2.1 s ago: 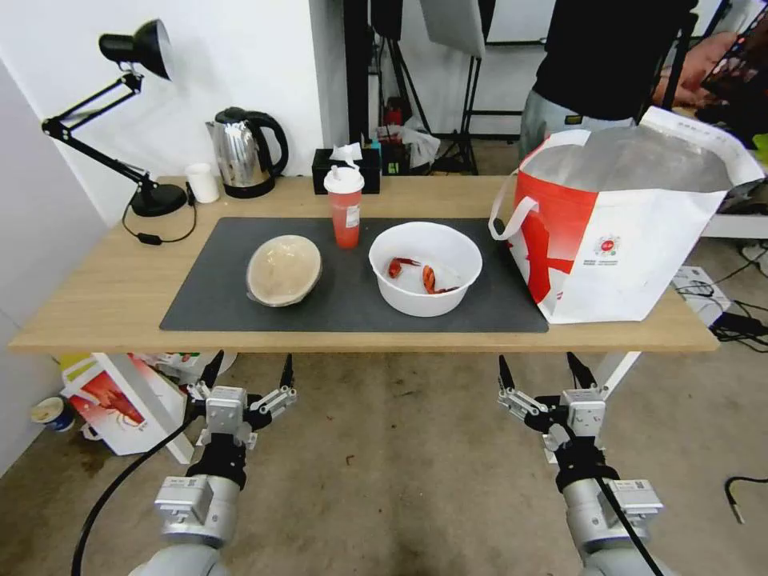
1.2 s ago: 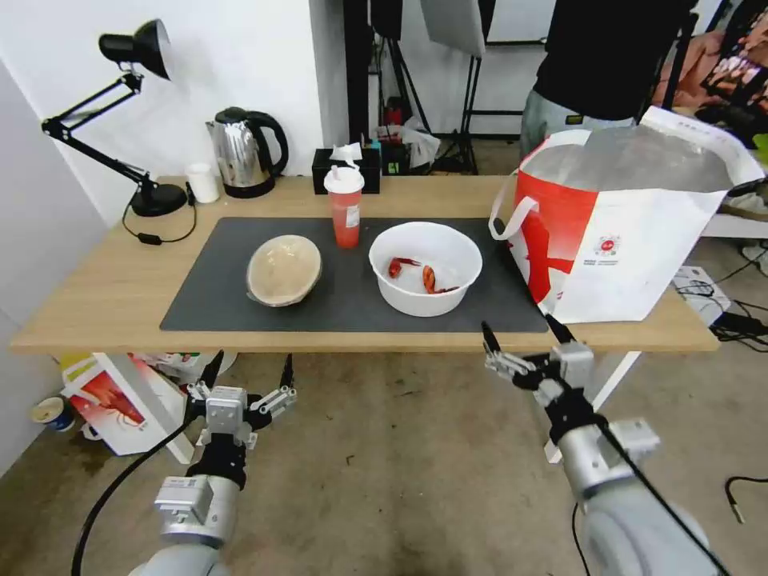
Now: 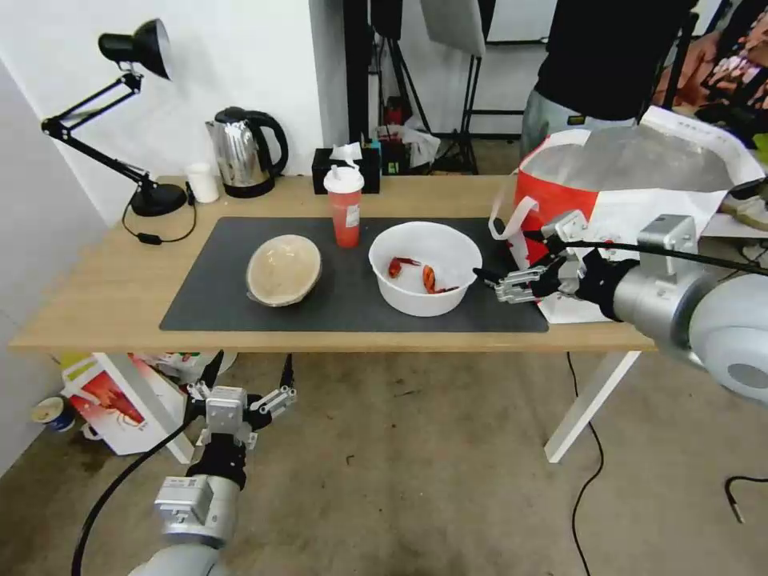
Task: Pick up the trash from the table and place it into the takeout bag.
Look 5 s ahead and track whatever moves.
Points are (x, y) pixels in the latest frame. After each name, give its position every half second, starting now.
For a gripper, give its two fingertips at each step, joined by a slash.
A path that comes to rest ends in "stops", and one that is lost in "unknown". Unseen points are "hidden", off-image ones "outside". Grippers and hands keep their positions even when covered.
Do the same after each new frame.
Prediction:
robot's right gripper: (523, 235)/(474, 269) (509, 217)/(465, 257) (488, 210)/(454, 256) (458, 233)/(428, 279) (445, 246)/(418, 293) (438, 247)/(414, 294) (439, 249)/(416, 292) (425, 247)/(402, 287) (422, 248)/(399, 290) (427, 260)/(406, 303) (419, 262)/(399, 304)

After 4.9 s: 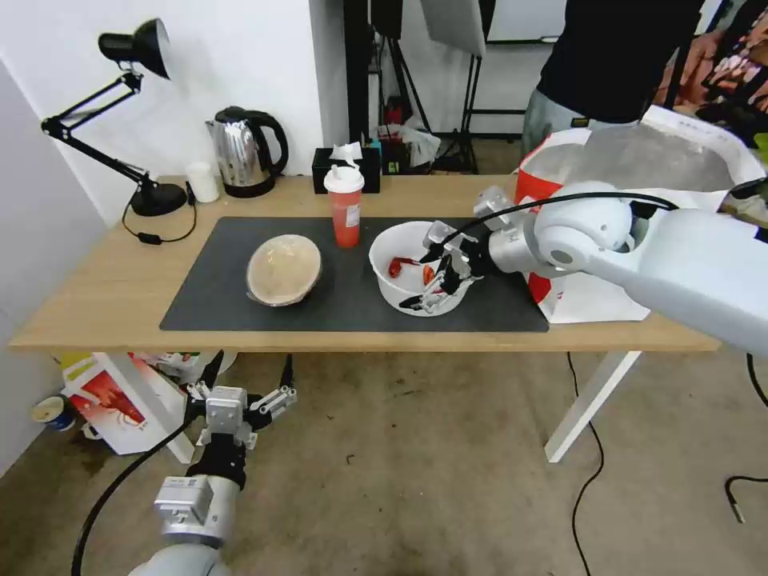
robot's right gripper: (420, 263)/(400, 305) (420, 260)/(399, 300) (419, 260)/(398, 298) (416, 262)/(396, 300) (409, 264)/(390, 303) (403, 267)/(385, 308) (403, 272)/(385, 312) (405, 275)/(387, 315) (408, 282)/(392, 316) (407, 298)/(400, 312) (404, 304)/(404, 305)

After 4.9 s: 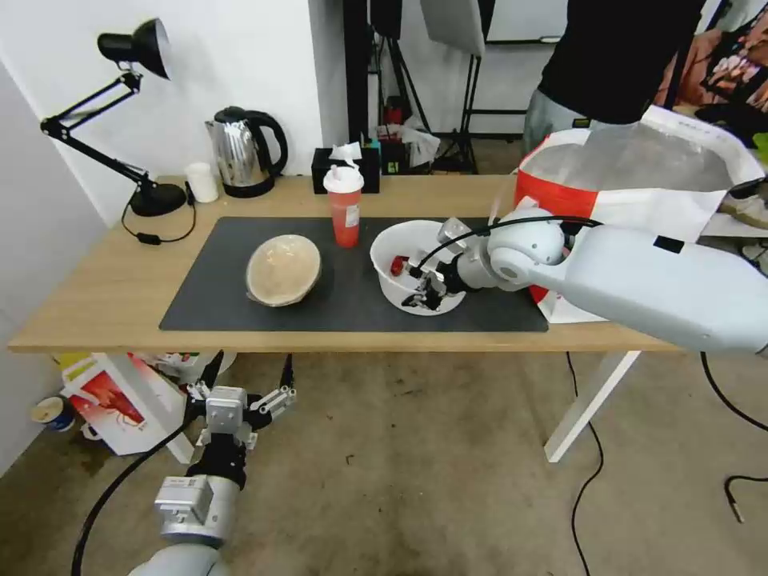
white plastic bowl with crayfish shells: (426, 266) (426, 265) (432, 248) (436, 192) (437, 131) (457, 92) (511, 93) (564, 95) (599, 103) (605, 121) (611, 139)
robot's right gripper: (404, 304)/(404, 304) (403, 304)/(403, 304) (399, 281)/(399, 281) (401, 228)/(401, 228) (393, 164)/(393, 164) (411, 114)/(411, 114) (468, 101)/(467, 101) (528, 117)/(528, 118) (554, 130)/(554, 130) (562, 155)/(562, 155) (559, 166)/(559, 166)

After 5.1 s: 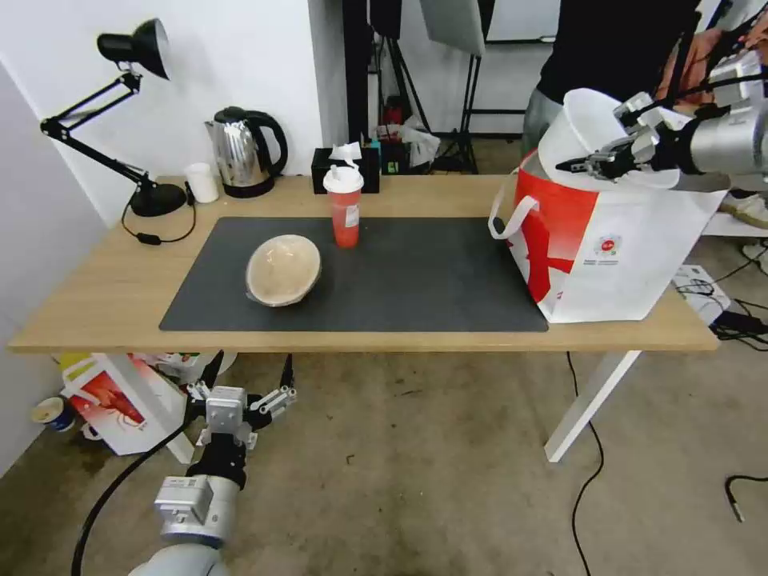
robot's right gripper: (559, 166)/(558, 166) (554, 168)/(554, 169) (567, 154)/(546, 167) (582, 141)/(542, 164) (585, 133)/(544, 152) (579, 55)/(534, 76) (539, 64)/(485, 74) (556, 115)/(496, 109) (571, 184)/(503, 182) (595, 228)/(521, 226) (607, 290)/(532, 282)

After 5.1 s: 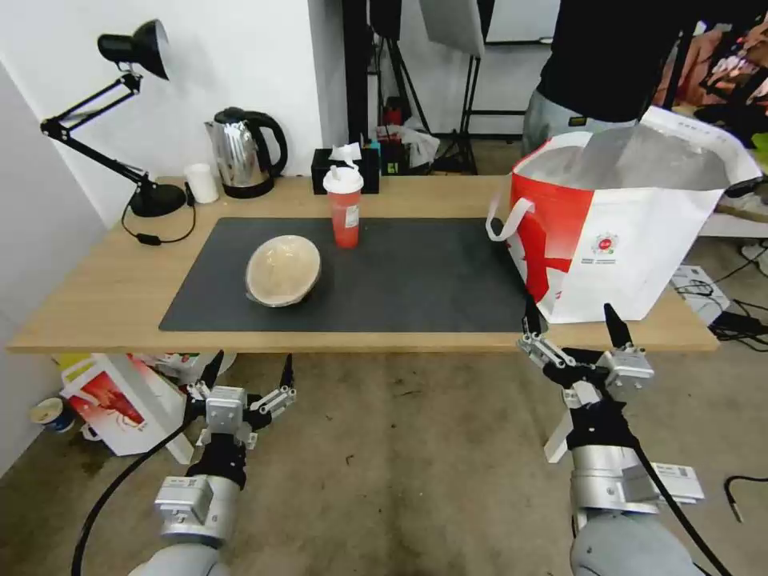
robot's right gripper: (605, 302)/(531, 294) (599, 332)/(527, 324) (590, 356)/(519, 349) (590, 361)/(518, 356) (590, 357)/(518, 353) (589, 356)/(517, 353) (590, 354)/(516, 352) (587, 343)/(513, 342) (583, 337)/(510, 336) (472, 245)/(417, 272) (420, 218)/(368, 231)

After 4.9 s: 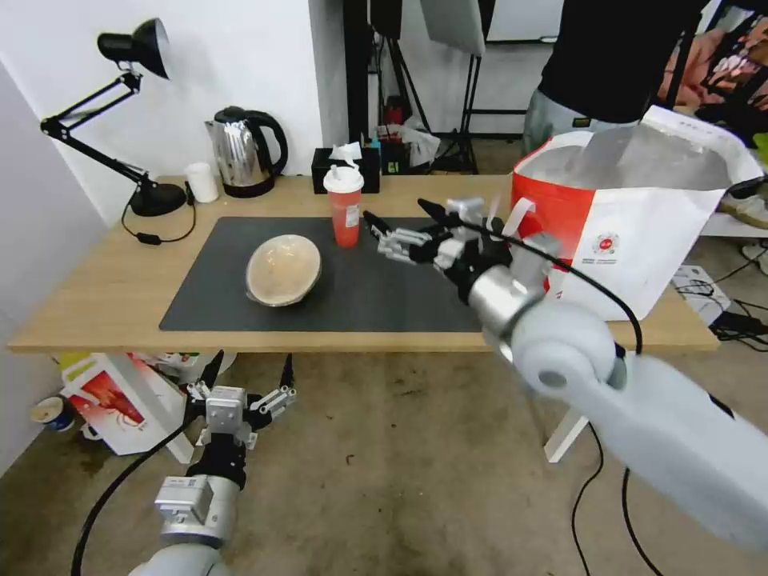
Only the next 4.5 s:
robot's right gripper: (427, 226)/(374, 242) (428, 189)/(376, 198) (412, 186)/(364, 191) (393, 180)/(347, 185) (385, 177)/(341, 183) (378, 184)/(335, 191) (380, 193)/(338, 201) (371, 185)/(331, 193) (364, 193)/(325, 200) (361, 195)/(322, 202)

